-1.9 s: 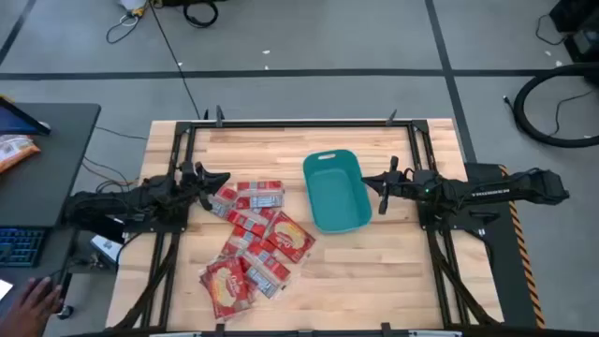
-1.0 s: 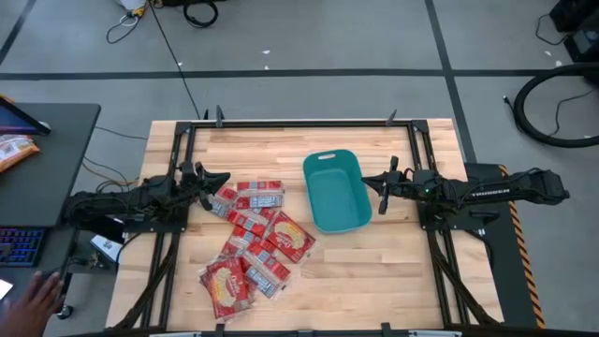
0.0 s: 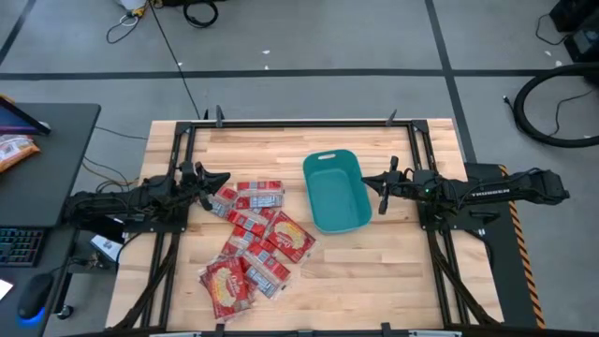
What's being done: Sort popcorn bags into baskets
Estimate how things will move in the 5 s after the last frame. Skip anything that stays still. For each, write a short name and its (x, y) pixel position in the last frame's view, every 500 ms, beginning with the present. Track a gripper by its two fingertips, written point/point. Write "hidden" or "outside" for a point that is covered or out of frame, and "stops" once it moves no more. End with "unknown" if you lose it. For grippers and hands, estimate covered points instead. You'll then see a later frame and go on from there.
robot's left gripper: (230, 174)/(231, 175) (230, 174)/(231, 175) (223, 161)/(222, 162) (214, 153)/(214, 153) (214, 153)/(213, 153) (241, 164)/(242, 166) (264, 191)/(266, 194) (266, 201)/(271, 211) (271, 198)/(272, 211) (271, 197)/(272, 209) (271, 193)/(273, 205)
robot's right gripper: (361, 178)/(361, 178) (361, 178)/(361, 178) (361, 178)/(361, 178) (364, 167)/(364, 167) (369, 157)/(369, 157) (370, 158)/(370, 158) (361, 162)/(361, 162) (360, 164)/(360, 164) stops

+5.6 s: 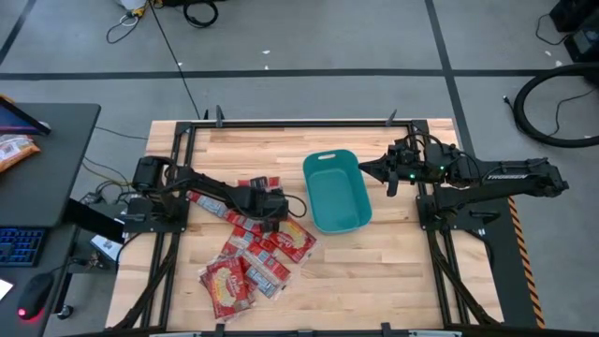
red popcorn bag: (259, 191) (261, 193) (282, 188) (319, 173) (337, 177) (339, 183) (328, 199) stops
robot's left gripper: (269, 203)/(269, 204) (269, 205)/(269, 205) (284, 207)/(284, 207) (318, 180)/(318, 180) (333, 186)/(333, 186) (336, 190)/(335, 190) (332, 196)/(329, 202) (322, 191)/(320, 200) (273, 215)/(275, 222) (247, 214)/(249, 222) (231, 214)/(235, 221)
robot's right gripper: (358, 165)/(358, 165) (358, 165)/(358, 165) (358, 166)/(358, 166) (362, 156)/(362, 156) (368, 144)/(368, 144) (360, 152)/(360, 152) (360, 152)/(360, 152) (360, 155)/(360, 155) (356, 159)/(356, 159) (344, 164)/(344, 164) (334, 169)/(334, 169)

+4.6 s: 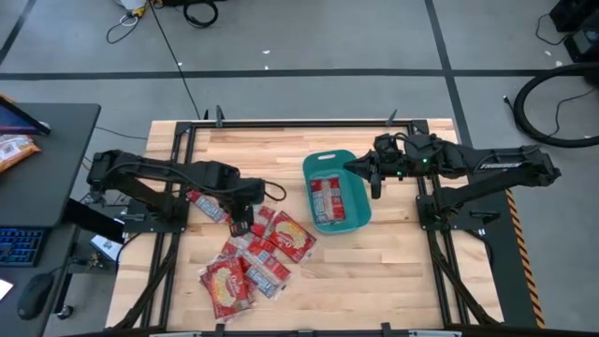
robot's left gripper: (244, 211)/(246, 219) (229, 215)/(233, 222) (228, 209)/(232, 215) (222, 205)/(231, 214) (220, 208)/(226, 219) (217, 201)/(217, 211) (221, 192)/(218, 201) (221, 194)/(218, 203) (211, 198)/(206, 206) (219, 192)/(214, 201) (219, 193)/(214, 201)
robot's right gripper: (343, 166)/(343, 166) (332, 167)/(332, 167) (327, 164)/(327, 164) stops

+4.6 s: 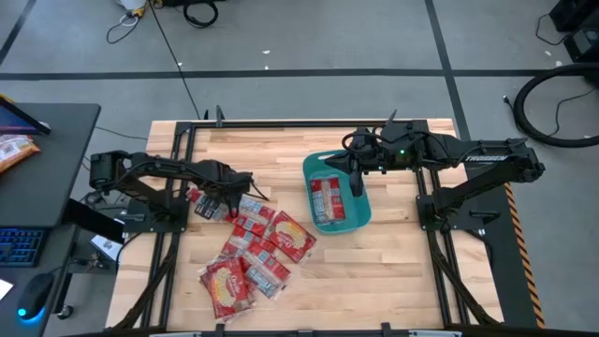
robot's left gripper: (220, 192)/(215, 201) (219, 193)/(215, 200) (218, 200)/(217, 201) (226, 194)/(225, 196) (222, 199)/(220, 207) (220, 208)/(224, 221) (215, 211)/(223, 225) (219, 208)/(226, 222) (222, 209)/(229, 224) (220, 209)/(226, 224) (217, 216)/(218, 218)

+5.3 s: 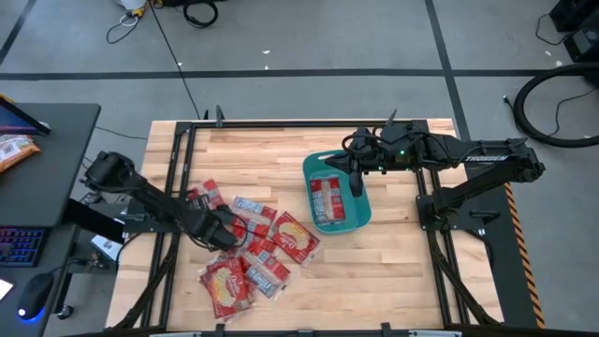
red popcorn bag: (206, 202) (220, 207) (241, 197) (279, 190) (320, 180) (331, 181) (327, 194) (330, 198) (336, 201) stops
robot's left gripper: (214, 220)/(215, 220) (224, 222)/(224, 222) (255, 209)/(255, 209) (290, 187)/(290, 187) (319, 177)/(319, 177) (324, 171)/(324, 171) (316, 177)/(316, 177) (323, 194)/(324, 200) (288, 211)/(289, 218) (252, 230)/(250, 237) (229, 275)/(226, 283)
robot's right gripper: (325, 161)/(325, 161) (326, 163)/(326, 163) (326, 163)/(326, 163) (329, 162)/(329, 162) (340, 151)/(340, 151) stops

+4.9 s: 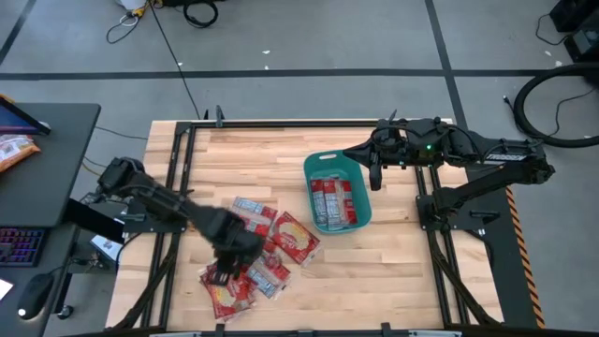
red popcorn bag: (251, 216) (251, 216) (259, 202) stops
red popcorn bag: (247, 250) (248, 249) (257, 232) stops
robot's left gripper: (231, 267)/(228, 275) (227, 283)/(225, 291) (243, 233)/(245, 241) (245, 245)/(246, 253) (246, 251)/(249, 268) (250, 248)/(253, 265) (244, 249)/(248, 265) (241, 251)/(242, 258) (240, 253)/(240, 254) (243, 245)/(243, 246) (253, 238)/(253, 238)

